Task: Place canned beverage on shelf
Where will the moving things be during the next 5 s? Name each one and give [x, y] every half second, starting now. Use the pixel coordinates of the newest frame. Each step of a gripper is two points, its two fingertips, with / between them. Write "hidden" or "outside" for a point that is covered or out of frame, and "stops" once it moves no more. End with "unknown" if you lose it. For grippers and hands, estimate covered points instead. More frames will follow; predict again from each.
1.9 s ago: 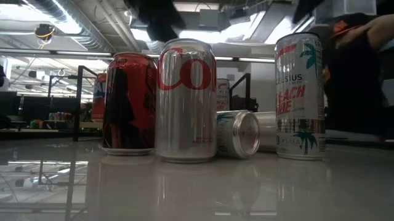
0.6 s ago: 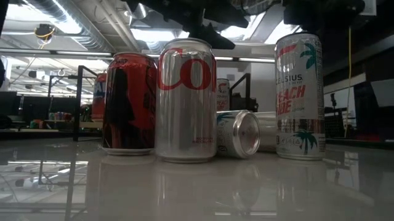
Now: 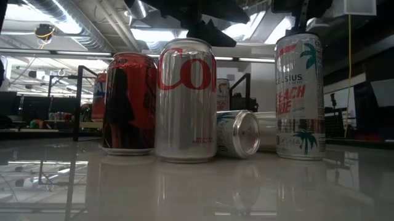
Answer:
white Celsius Peach Vibe can: [300, 96] [300, 96] [300, 96] [300, 96] [300, 96] [300, 96] [300, 96] [302, 97] [301, 94] [287, 78] [245, 37]
robot's left gripper: [237, 45]/[248, 23] [235, 44]/[245, 20] [232, 45]/[243, 23] [232, 45]/[243, 23] [232, 45]/[243, 23] [232, 45]/[243, 23] [232, 45]/[243, 23] [232, 45]/[243, 23] [232, 44]/[243, 23] [216, 24]/outside [178, 6]/outside
robot's right gripper: [287, 8]/[283, 47] outside/[293, 28] outside/[286, 29] [273, 21]/[286, 49] [271, 33]/[289, 56] [270, 51]/[291, 68] [277, 58]/[296, 74] [279, 59]/[295, 73] [284, 61]/[295, 72] [275, 38]/[277, 49] [236, 5]/[236, 15]

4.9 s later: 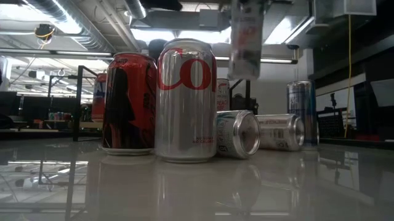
white Celsius Peach Vibe can: [247, 34] [239, 50] [232, 67] [227, 81] [226, 92] [225, 94] stops
robot's left gripper: [182, 8]/outside [164, 27]/[162, 10] [159, 30]/[153, 12] stops
robot's right gripper: [240, 4]/[241, 16] [228, 23]/[227, 31] [229, 48]/[228, 54] [225, 63]/[224, 68] [223, 78]/[221, 81] [223, 79]/[221, 82] [223, 78]/[221, 81] [224, 78]/[222, 81] [224, 77]/[222, 82] [224, 77]/[222, 81] [221, 53]/[219, 59]

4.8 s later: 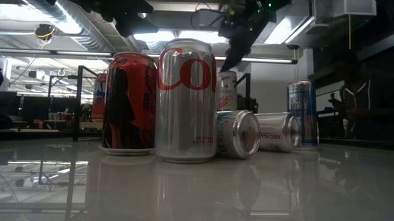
robot's left gripper: [159, 30]/[153, 11] [158, 30]/[153, 9] [150, 21]/outside [133, 11]/outside [123, 1]/outside outside [123, 1]/outside stops
robot's right gripper: [223, 66]/[221, 71] [214, 35]/[211, 44] [216, 8]/[208, 27] outside/[251, 14] outside outside outside outside outside outside outside

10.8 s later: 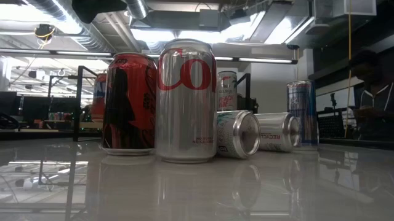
red and blue can: hidden hidden hidden [324, 34] [233, 31] [193, 35] hidden hidden hidden hidden hidden
robot's left gripper: [127, 6]/outside [128, 8]/outside outside outside [143, 2]/outside [147, 12]/outside [149, 17]/outside stops
robot's right gripper: outside outside outside [336, 0]/[296, 30] [223, 16]/[217, 28] [199, 29]/[196, 38] [175, 28]/[174, 35] [166, 70]/[165, 74] [172, 87]/[170, 91] stops

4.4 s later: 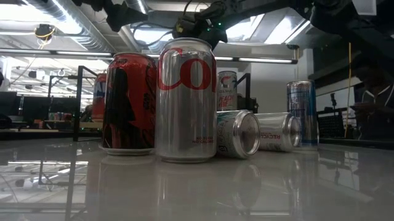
robot's left gripper: [148, 17]/outside [149, 17]/outside [153, 3]/outside [158, 6]/outside [186, 30]/[189, 14] [181, 71]/[184, 62] [179, 80]/[181, 73] [173, 87]/[171, 82] [172, 89]/[171, 85] [171, 89]/[170, 86] [160, 92]/[160, 89]
robot's right gripper: [173, 90]/[171, 93] [173, 90]/[171, 93] [171, 76]/[169, 80] [198, 31]/[193, 39] [239, 24]/[229, 37] [258, 29]/[253, 39] [260, 42]/[256, 52] stops

